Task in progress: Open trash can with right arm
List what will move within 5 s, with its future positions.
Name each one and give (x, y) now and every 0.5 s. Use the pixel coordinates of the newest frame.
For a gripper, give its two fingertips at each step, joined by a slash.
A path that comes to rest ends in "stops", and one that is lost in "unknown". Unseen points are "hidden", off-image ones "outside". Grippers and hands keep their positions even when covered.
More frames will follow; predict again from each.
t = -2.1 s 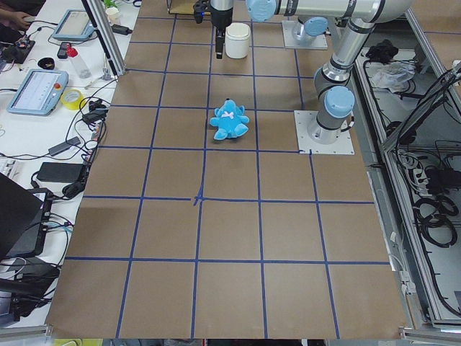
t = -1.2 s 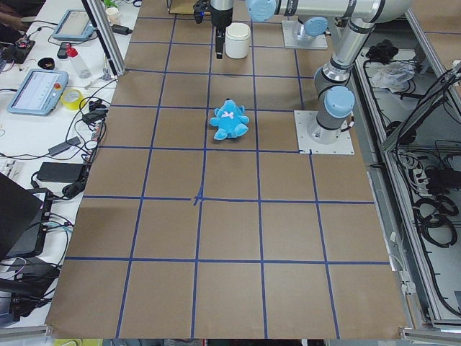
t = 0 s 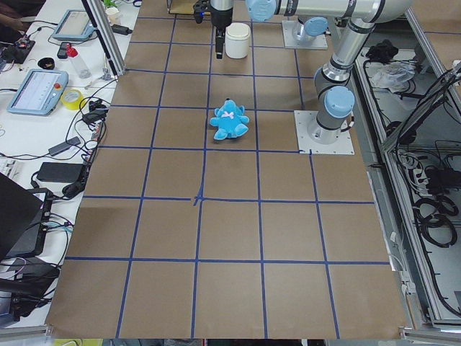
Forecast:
robot's right gripper: outside outside outside outside outside (240, 5)/(240, 5) (242, 15)/(242, 15) (243, 19)/(243, 19) (238, 19)/(238, 19) (236, 23)/(236, 23) (238, 26)/(238, 26)

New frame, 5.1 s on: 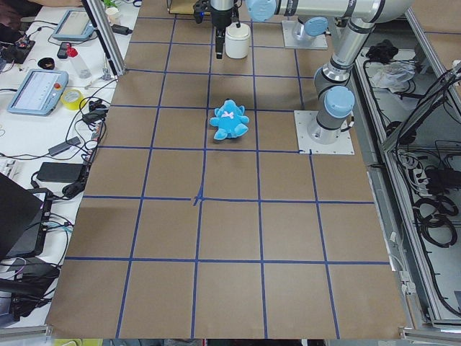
robot's right gripper: (238, 26)/(238, 26) (238, 27)/(238, 27) (237, 23)/(237, 23) (238, 8)/(238, 8) outside outside outside outside outside stops

